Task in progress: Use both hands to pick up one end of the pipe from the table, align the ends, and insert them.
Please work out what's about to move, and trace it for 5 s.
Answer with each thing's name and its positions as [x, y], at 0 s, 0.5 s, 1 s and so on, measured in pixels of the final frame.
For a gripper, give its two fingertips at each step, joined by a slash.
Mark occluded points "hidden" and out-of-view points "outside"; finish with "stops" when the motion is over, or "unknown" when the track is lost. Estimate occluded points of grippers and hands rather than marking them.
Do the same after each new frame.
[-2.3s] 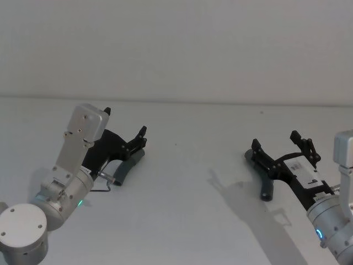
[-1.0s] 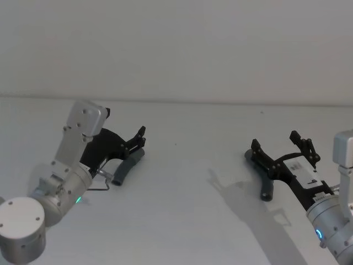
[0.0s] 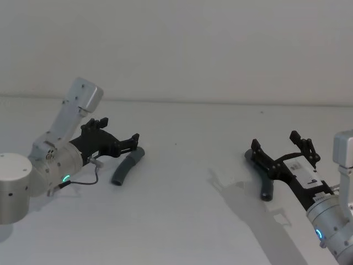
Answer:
robot's left gripper: [107, 118]/[136, 134] [108, 125]/[136, 142] [112, 129]/[139, 146] [116, 135]/[142, 152] [118, 139]/[144, 156] [119, 140]/[145, 156] [121, 143]/[145, 158] [127, 148]/[139, 155] stops

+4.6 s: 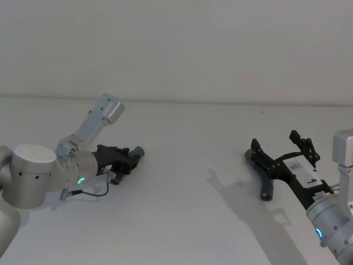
gray hose with white connector: [129, 163] [129, 163] [129, 163] [129, 163] [129, 163] [129, 163] [129, 163] [129, 163] [129, 163] [130, 160] [132, 146]
gray corrugated hose: [261, 173] [261, 173] [261, 173] [261, 173] [261, 173] [261, 173] [260, 173] [259, 173] [255, 174] [254, 171] [255, 155]
robot's left gripper: [129, 149]/[137, 155] [129, 149]/[137, 155] [129, 150]/[137, 155] [129, 149]/[137, 155] [129, 149]/[137, 155] [129, 149]/[137, 155] [129, 149]/[137, 155] [129, 149]/[137, 155] [129, 149]/[137, 155] [129, 149]/[137, 154] [131, 136]/[139, 141]
robot's right gripper: [256, 144]/[293, 135] [254, 144]/[289, 132] [257, 155]/[290, 142] [254, 163]/[285, 153] [251, 167]/[282, 158] [246, 171]/[275, 163] [243, 176]/[271, 168] [244, 176]/[267, 170] [250, 175]/[260, 172] [251, 174]/[259, 172] [253, 159]/[261, 156]

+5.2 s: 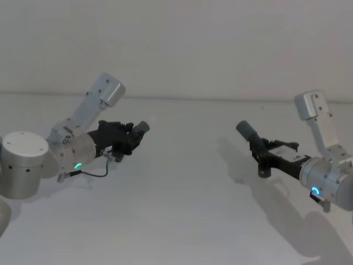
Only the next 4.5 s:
gray hose with white connector: [133, 139] [140, 134] [148, 135] [154, 141] [158, 148] [158, 151] [158, 154] [160, 157] [162, 158] [166, 160]
gray corrugated hose: [256, 146] [256, 137] [253, 137] [240, 155] [236, 163] [234, 165] [232, 167] [228, 167] [225, 163] [224, 162]
robot's left gripper: [133, 126]/[141, 132] [142, 117]/[149, 126] [150, 123]/[156, 132] [156, 128]/[160, 139] [161, 135]/[163, 146] [159, 141]/[161, 153] [161, 142]/[162, 155] [162, 144]/[163, 157] [164, 146]/[165, 159] [169, 148]/[170, 161]
robot's right gripper: [254, 148]/[263, 145] [256, 133]/[264, 128] [251, 141]/[257, 133] [240, 158]/[244, 148] [235, 166]/[238, 155] [235, 168]/[237, 157] [231, 170]/[233, 160] [227, 170]/[230, 159] [226, 166]/[229, 156] [224, 164]/[227, 154]

